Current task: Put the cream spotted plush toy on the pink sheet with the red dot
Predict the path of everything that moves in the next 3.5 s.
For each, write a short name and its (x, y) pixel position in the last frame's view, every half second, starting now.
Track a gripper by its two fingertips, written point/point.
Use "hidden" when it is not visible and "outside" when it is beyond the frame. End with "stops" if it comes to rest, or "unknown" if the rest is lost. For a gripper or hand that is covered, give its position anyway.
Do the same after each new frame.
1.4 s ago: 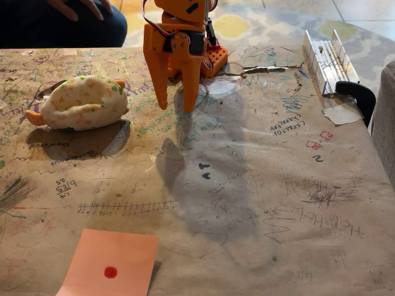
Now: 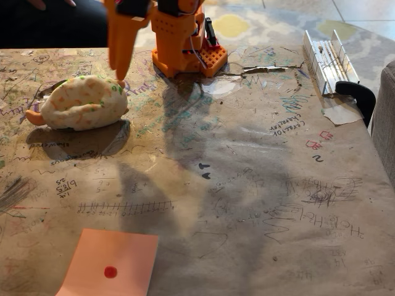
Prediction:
cream spotted plush toy: (82, 103) (82, 103) (86, 102) (116, 76) (184, 1) (160, 83) (136, 165) (112, 247)
gripper: (123, 72)/(125, 75) (79, 93)/(84, 117) (74, 109)/(80, 128) (107, 100)/(108, 100) (180, 6)/(181, 5) (125, 108)/(129, 106) (116, 144)/(137, 157) (174, 111)/(194, 117)

